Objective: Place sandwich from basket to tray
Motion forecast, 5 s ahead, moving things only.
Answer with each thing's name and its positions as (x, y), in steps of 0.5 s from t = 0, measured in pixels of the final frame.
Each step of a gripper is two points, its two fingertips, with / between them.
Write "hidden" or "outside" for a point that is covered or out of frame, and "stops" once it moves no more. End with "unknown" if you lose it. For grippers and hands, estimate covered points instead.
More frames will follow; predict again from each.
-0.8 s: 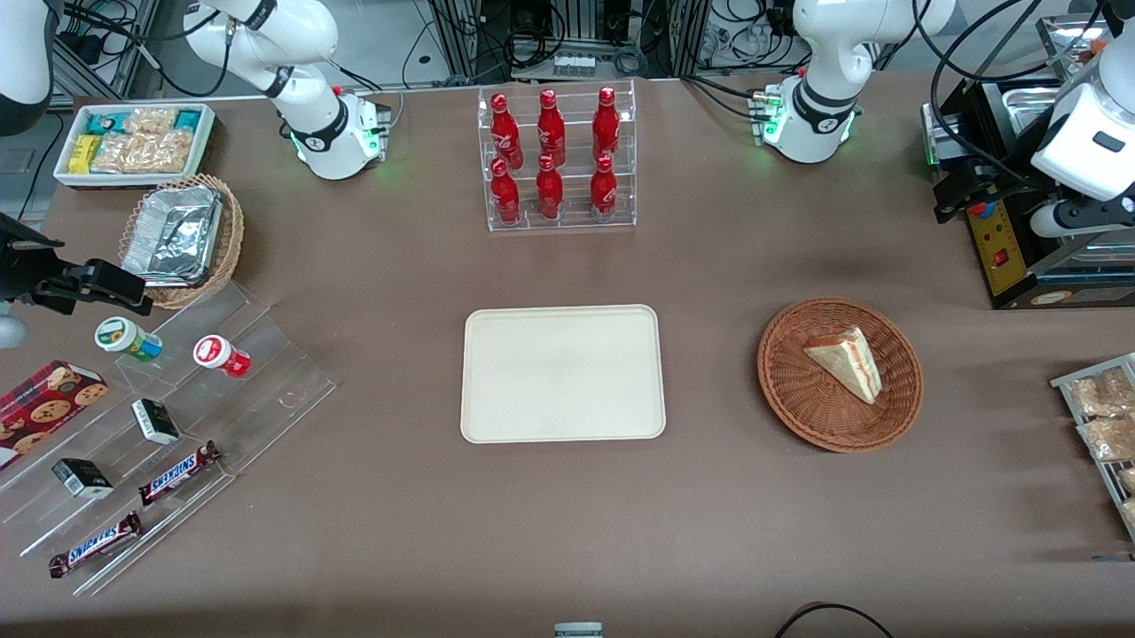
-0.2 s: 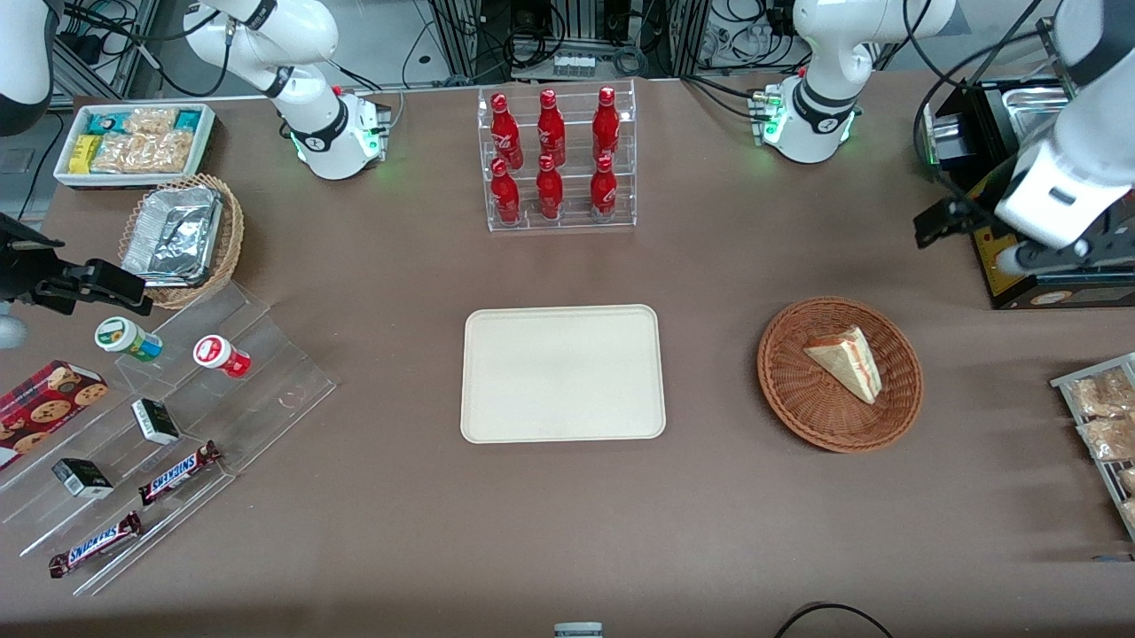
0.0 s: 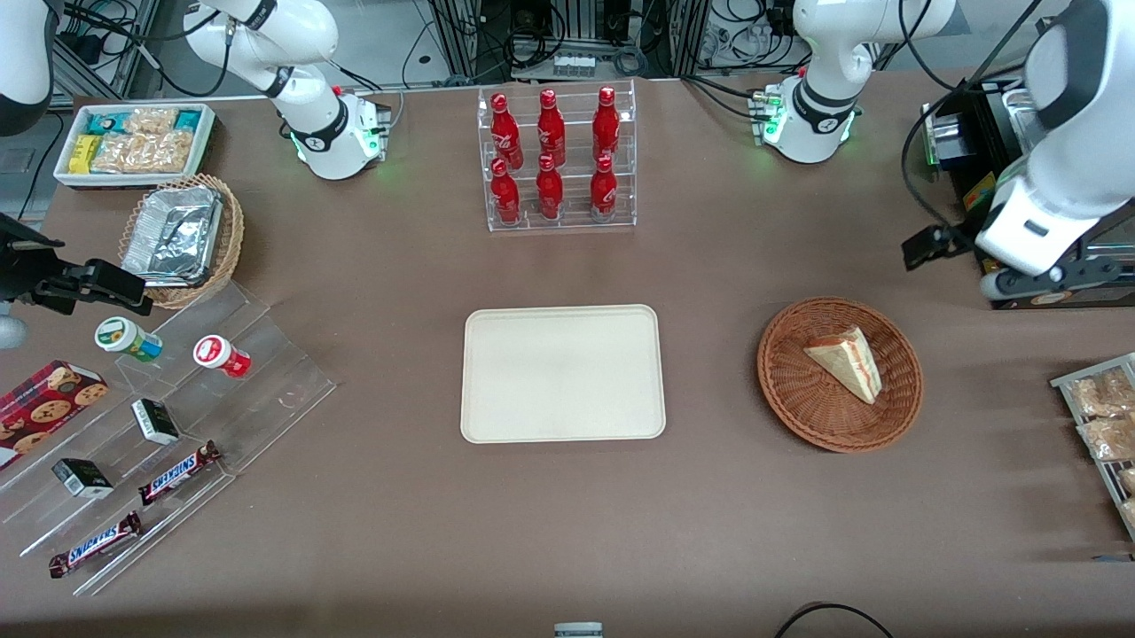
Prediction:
triangular sandwich: (848, 362) (848, 362) (848, 362) (848, 362) (848, 362) (846, 361) (819, 356) (741, 353) (643, 360) (610, 366) (606, 370)
gripper: (911, 263)/(975, 253) (868, 316)/(915, 293) (847, 342)/(888, 315) (837, 351)/(875, 325) (834, 361)/(864, 334) (839, 357)/(849, 345) (834, 338)/(842, 333) (739, 323)/(748, 322) (636, 331)/(644, 331) (604, 352)/(612, 352) (601, 357)/(609, 357)

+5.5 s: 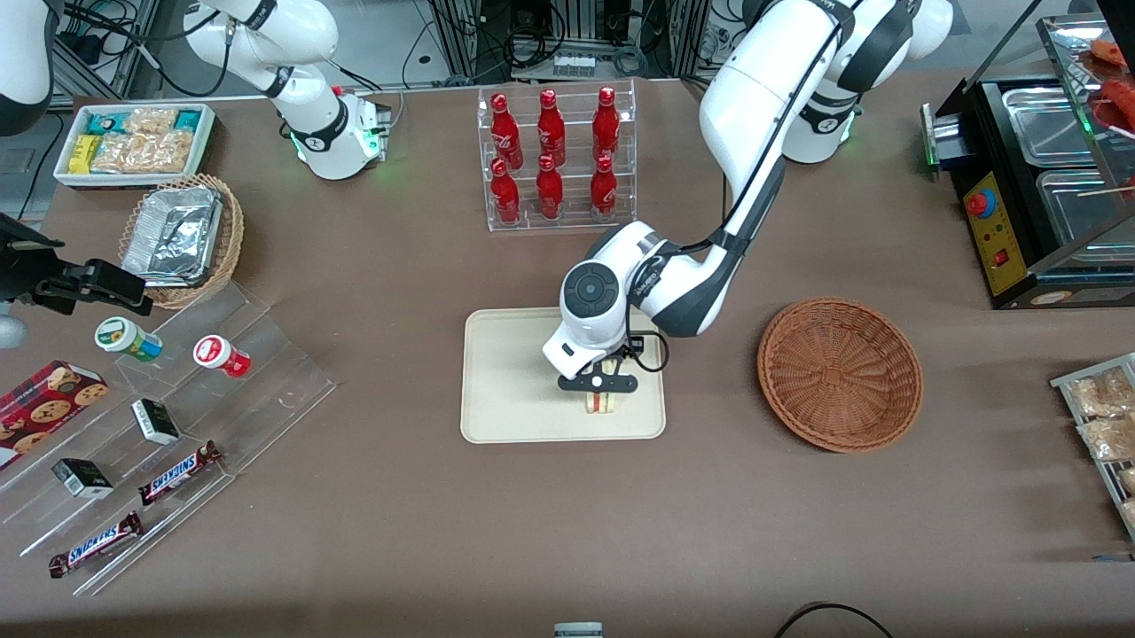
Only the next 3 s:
gripper: (589, 358)/(619, 358) (579, 366)/(628, 366) (641, 395)/(696, 391) (726, 397)/(785, 392) (828, 359)/(894, 351) (899, 293)/(970, 278) (925, 235)/(1002, 227)

